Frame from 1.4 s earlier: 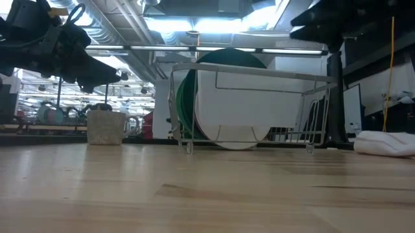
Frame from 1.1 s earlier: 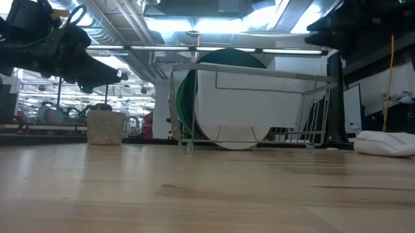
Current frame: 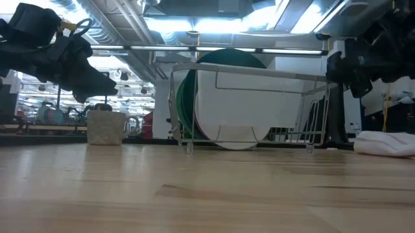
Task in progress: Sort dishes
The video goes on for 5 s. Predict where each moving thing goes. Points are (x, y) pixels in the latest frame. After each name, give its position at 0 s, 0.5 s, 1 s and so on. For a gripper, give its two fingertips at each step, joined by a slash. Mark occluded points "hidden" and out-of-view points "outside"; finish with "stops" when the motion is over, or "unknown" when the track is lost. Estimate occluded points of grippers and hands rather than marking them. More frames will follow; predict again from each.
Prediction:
robot's left gripper: (116, 93)/(114, 87) (116, 93)/(114, 87) (116, 93)/(114, 87) (116, 93)/(114, 87) (116, 93)/(114, 87) (116, 93)/(114, 87) (116, 93)/(114, 87) (116, 93)/(114, 87) (116, 93)/(114, 87) (116, 71)/(113, 63) (115, 67)/(112, 60)
robot's right gripper: (334, 65)/(326, 75) (339, 82)/(330, 90) (338, 84)/(330, 92) (324, 72)/(320, 80) (328, 51)/(323, 62) stops

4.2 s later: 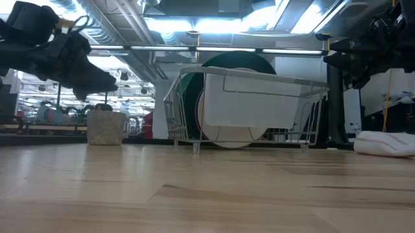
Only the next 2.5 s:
robot's left gripper: (116, 90)/(114, 83) (115, 66)/(112, 59) stops

